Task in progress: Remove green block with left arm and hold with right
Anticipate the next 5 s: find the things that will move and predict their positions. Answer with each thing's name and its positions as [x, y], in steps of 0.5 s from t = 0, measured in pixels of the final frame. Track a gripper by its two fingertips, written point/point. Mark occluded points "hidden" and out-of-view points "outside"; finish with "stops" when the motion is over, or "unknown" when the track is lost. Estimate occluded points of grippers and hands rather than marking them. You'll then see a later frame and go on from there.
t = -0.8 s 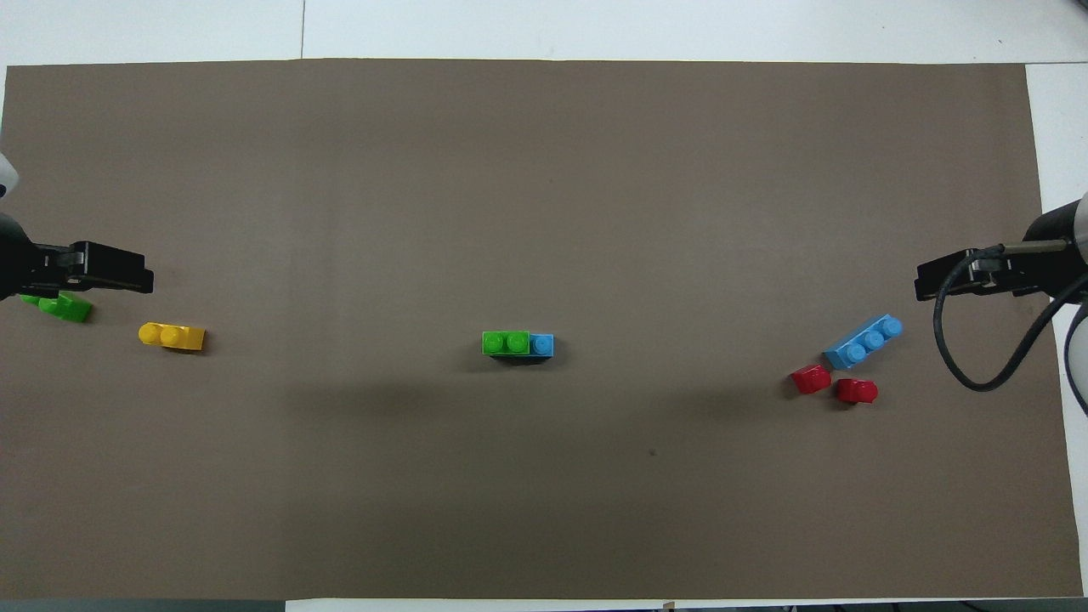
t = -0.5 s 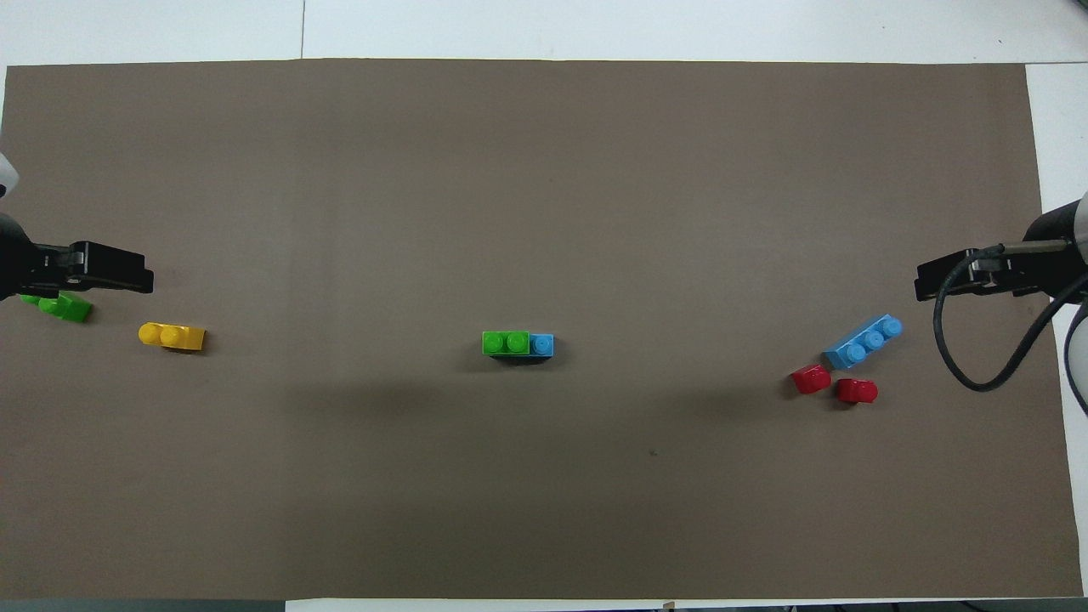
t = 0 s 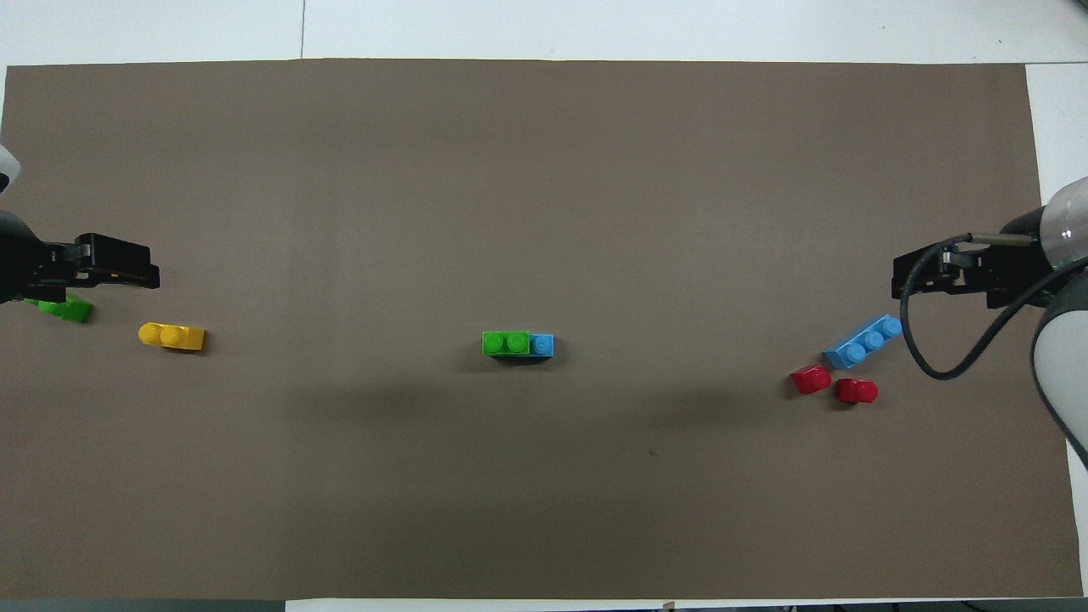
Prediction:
green block: [507, 343] [507, 343] [507, 343] [507, 343] [507, 343] [507, 343] [507, 343] [507, 342] [507, 341] [505, 338] [458, 333]
robot's left gripper: [148, 275]/[59, 289] [208, 257]/[130, 302] [322, 279]/[274, 352] [395, 299]/[381, 377] [453, 304]/[453, 374] [474, 301]/[479, 367] [487, 306]/[492, 369] [489, 306]/[495, 368] [491, 304]/[497, 365] [498, 325]/[499, 347] [459, 313]/[460, 338]
robot's right gripper: [986, 297]/[897, 288] [827, 339]/[769, 279] [666, 350]/[651, 278] [593, 363]/[589, 297] [568, 367]/[566, 303] [554, 367]/[554, 307] [542, 368]/[542, 316] [539, 352]/[539, 330] stops

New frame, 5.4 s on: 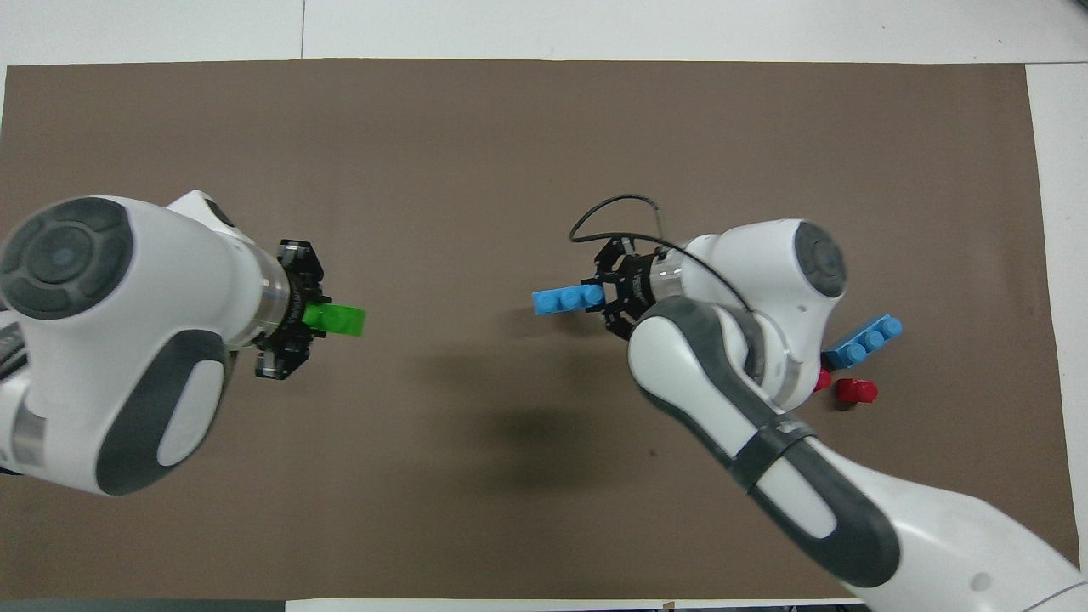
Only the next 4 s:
green block: [335, 318] [193, 296] [200, 265] [225, 255] stops
blue block: [569, 299] [775, 272] [785, 285] stops
robot's left gripper: [317, 299]/[313, 327] [189, 277]/[179, 303] [187, 238]/[178, 260] [223, 236]/[214, 256] [224, 225]/[205, 258] [199, 192]/[158, 243] [135, 188]/[60, 222] [89, 254]/outside [106, 286]/[11, 298]
robot's right gripper: [594, 305]/[590, 283] [789, 277]/[784, 255] [799, 290]/[793, 269] [800, 294]/[794, 271] [820, 306]/[801, 248] [952, 291]/[884, 258] [1050, 270]/[958, 273] [1053, 269]/[961, 273] [1062, 257]/[967, 259]

